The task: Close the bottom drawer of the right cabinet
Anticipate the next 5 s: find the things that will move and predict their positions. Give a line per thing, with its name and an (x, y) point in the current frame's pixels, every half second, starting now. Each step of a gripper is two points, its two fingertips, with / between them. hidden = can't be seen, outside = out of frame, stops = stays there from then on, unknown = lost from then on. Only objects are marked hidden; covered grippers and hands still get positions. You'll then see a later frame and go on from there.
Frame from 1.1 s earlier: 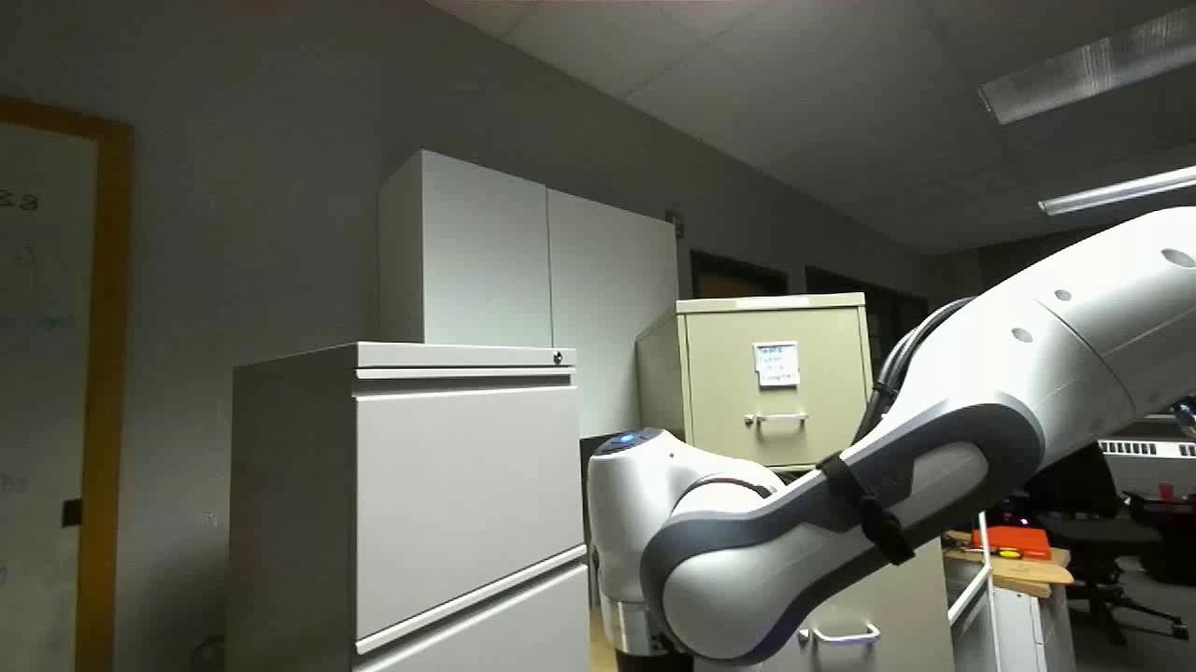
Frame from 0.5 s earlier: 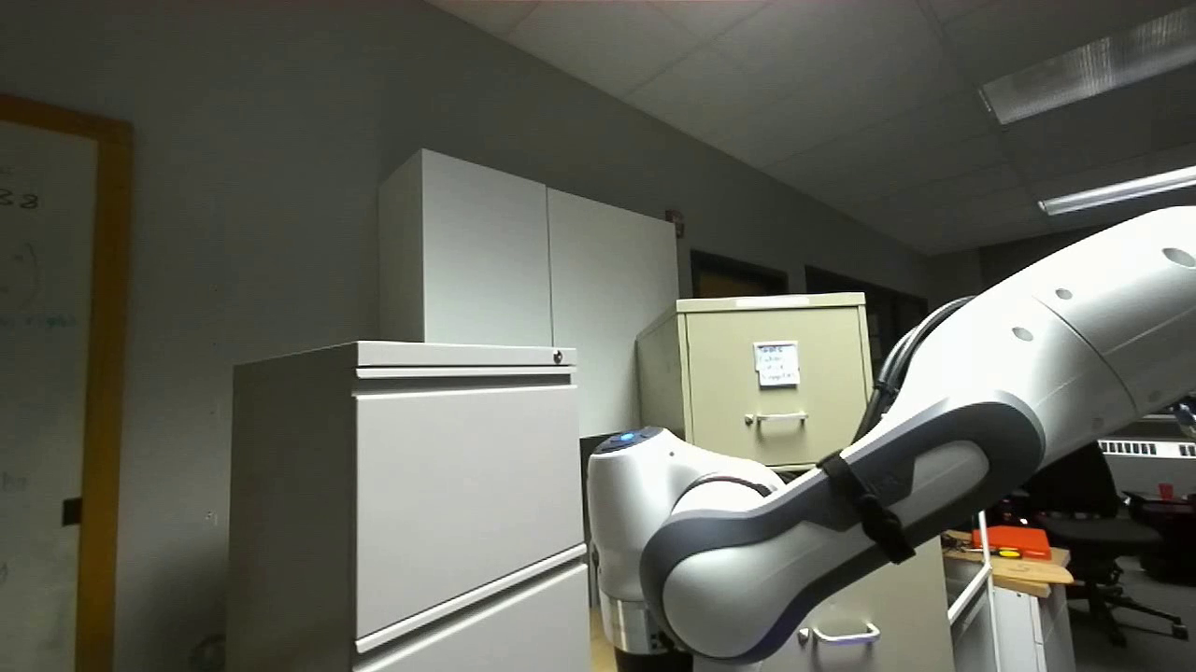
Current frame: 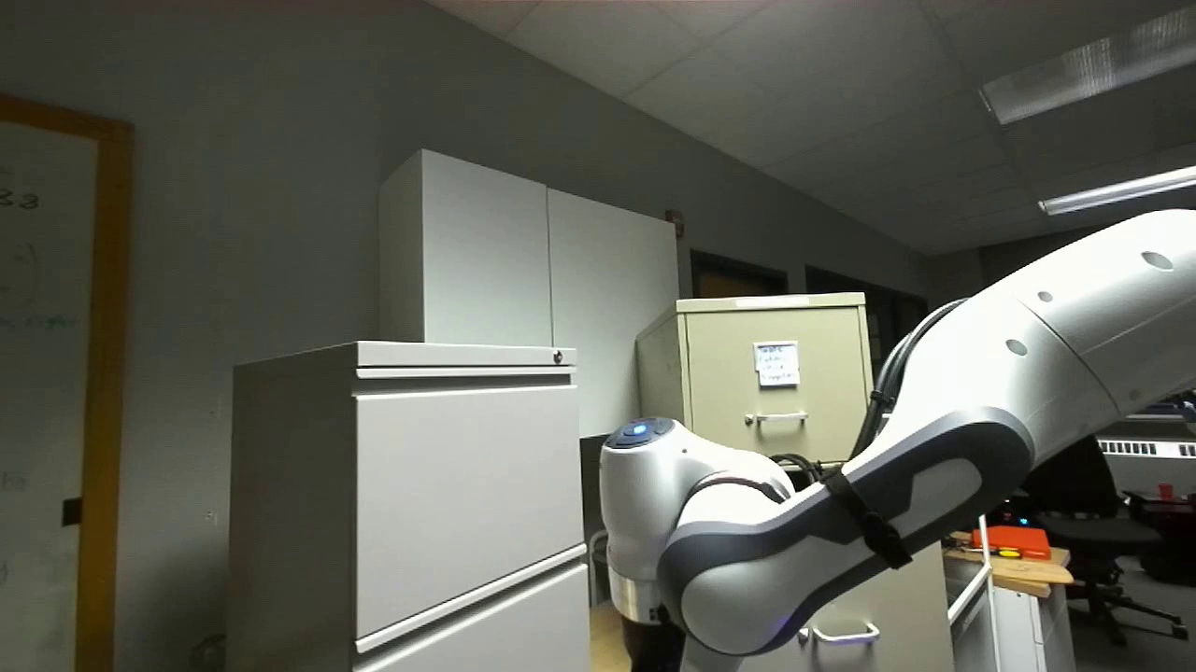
beige filing cabinet drawer: (832, 594) (832, 594) (832, 594) (832, 594) (830, 593) (821, 583) (812, 574) stops
gripper: outside (716, 660)/outside (743, 637)/(742, 637) (753, 605)/(752, 606) (747, 586)/(747, 586) (738, 575)/(737, 575) (720, 559)/(720, 559) (685, 532)/(685, 533) (652, 548)/(652, 548) (665, 572)/(665, 572) (739, 580)/(739, 580)

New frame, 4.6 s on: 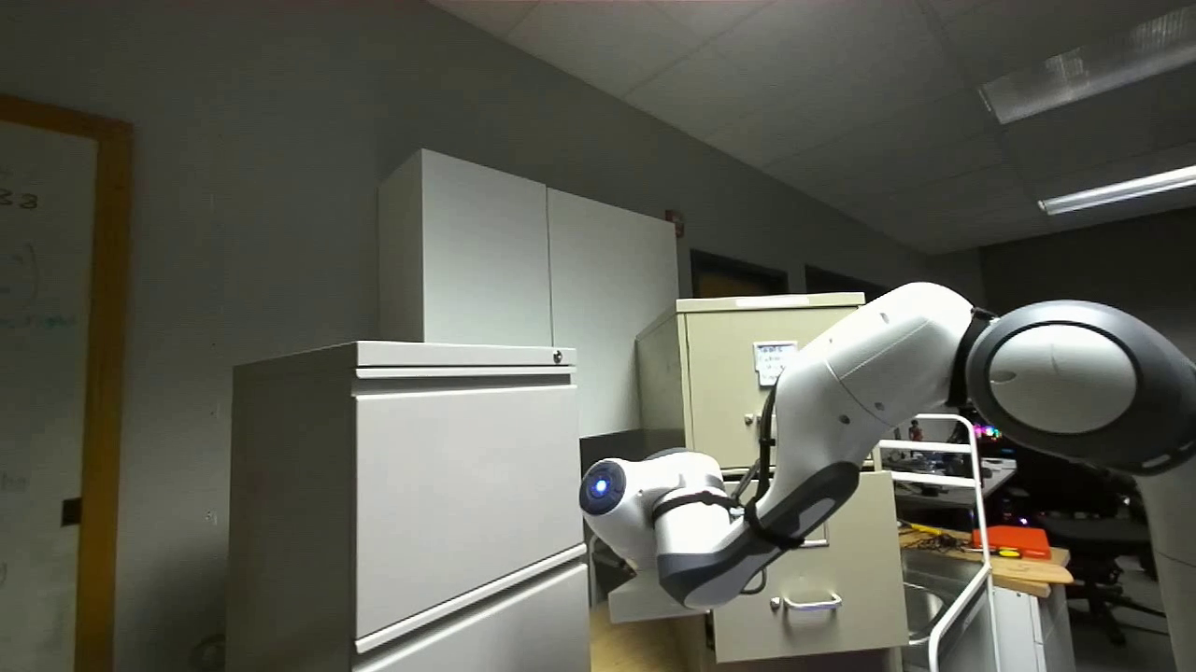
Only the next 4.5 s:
gripper: (679, 575)/(678, 575) (751, 579)/(750, 579) (777, 557)/(776, 557) (776, 556)/(775, 556) (775, 555)/(774, 555) (733, 545)/(732, 545) (722, 535)/(721, 535) (716, 527)/(716, 527) stops

